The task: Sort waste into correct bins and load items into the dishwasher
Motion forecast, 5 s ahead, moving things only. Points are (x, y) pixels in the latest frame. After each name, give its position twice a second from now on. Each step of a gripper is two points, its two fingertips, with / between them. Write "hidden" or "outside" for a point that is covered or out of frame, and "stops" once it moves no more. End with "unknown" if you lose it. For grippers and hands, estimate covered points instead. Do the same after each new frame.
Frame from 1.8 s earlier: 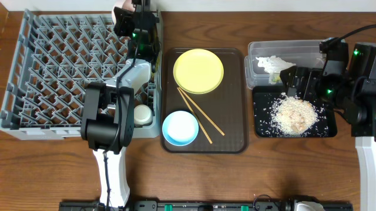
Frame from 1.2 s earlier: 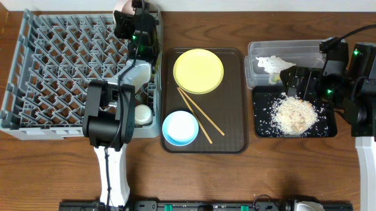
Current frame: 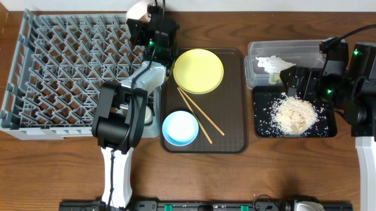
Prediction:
pink bowl: (139, 13) (134, 13) (129, 13) (130, 16) (137, 21) (140, 28) stops
robot's left gripper: (130, 23)/(131, 23) (126, 12)/(127, 12) (115, 15)/(116, 15) (120, 25)/(121, 25) (131, 29)/(133, 29) (134, 30)/(148, 31) (153, 26)/(169, 28) (159, 63)/(182, 67) (169, 114)/(183, 118) (183, 124)/(184, 125) (188, 132)/(189, 132)

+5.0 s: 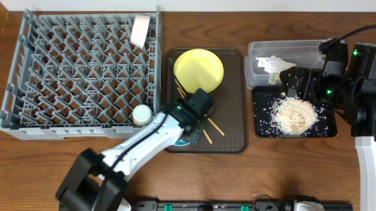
light blue bowl: (180, 128) (183, 129) (188, 130) hidden (193, 133) (193, 133) (193, 133) (195, 134) (198, 135) (196, 129) (178, 101)
robot's left gripper: (188, 132)/(189, 132) (193, 133)/(194, 133) (202, 133)/(203, 134) (208, 139)/(209, 141) (185, 100)/(199, 107) (173, 113)/(188, 118) (177, 126)/(189, 131) (179, 130)/(188, 134) (182, 133)/(186, 135) (182, 132)/(183, 132) (171, 92)/(172, 92)

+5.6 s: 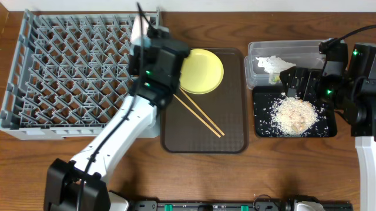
light blue bowl: (144, 50) (127, 45) (120, 45) (120, 51) (125, 57) (133, 62) (139, 69) (142, 72) stops
robot's left gripper: (134, 44)/(135, 45) (114, 39)/(115, 39) (112, 41)/(112, 41) (110, 47)/(111, 47) (120, 54)/(120, 54) (124, 54)/(132, 57) (127, 60)/(145, 64) (152, 63)/(174, 71) (199, 78)/(219, 82) (212, 92)/(230, 95) (216, 93)/(233, 97)

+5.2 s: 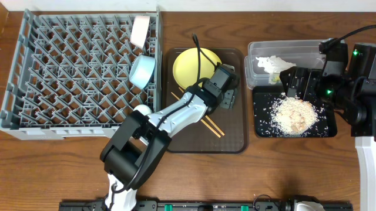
yellow plate: (197, 70) (197, 70) (194, 70) (190, 70) (189, 70) (193, 73) (199, 79) (206, 85) (216, 92) (219, 94) (219, 94)
robot's left gripper: (215, 88)/(233, 94) (213, 86)/(230, 93) (213, 90)/(230, 97) (211, 85)/(228, 92) (207, 79)/(224, 86) (207, 84)/(224, 90) (218, 91)/(232, 94) (229, 98)/(243, 98) (242, 104)/(256, 105) (232, 96)/(245, 96) (211, 85)/(221, 83)

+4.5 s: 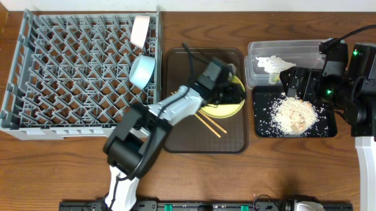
yellow plate: (219, 94) (219, 94) (219, 94) (219, 94) (220, 94) (222, 94) (228, 91) (227, 91) (222, 90) (219, 88) (219, 88)
robot's left gripper: (232, 96)/(245, 96) (211, 85)/(221, 83) (189, 84)/(205, 85) (193, 90)/(207, 89) (194, 93)/(206, 92) (199, 95)/(209, 93) (205, 93)/(206, 93) (203, 91)/(204, 91) (192, 61)/(193, 61) (186, 78)/(199, 78) (193, 89)/(206, 88)

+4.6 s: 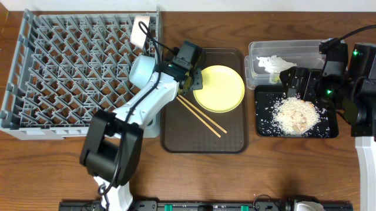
robot's left gripper: (187, 81)/(200, 80) (192, 90)/(205, 90) (197, 90)/(198, 90) (192, 80)/(192, 80) (186, 73)/(194, 74) (182, 83)/(195, 80) (184, 87)/(194, 84) (188, 95)/(196, 93) (186, 91)/(197, 88) (190, 96)/(199, 94) (195, 94)/(196, 94)

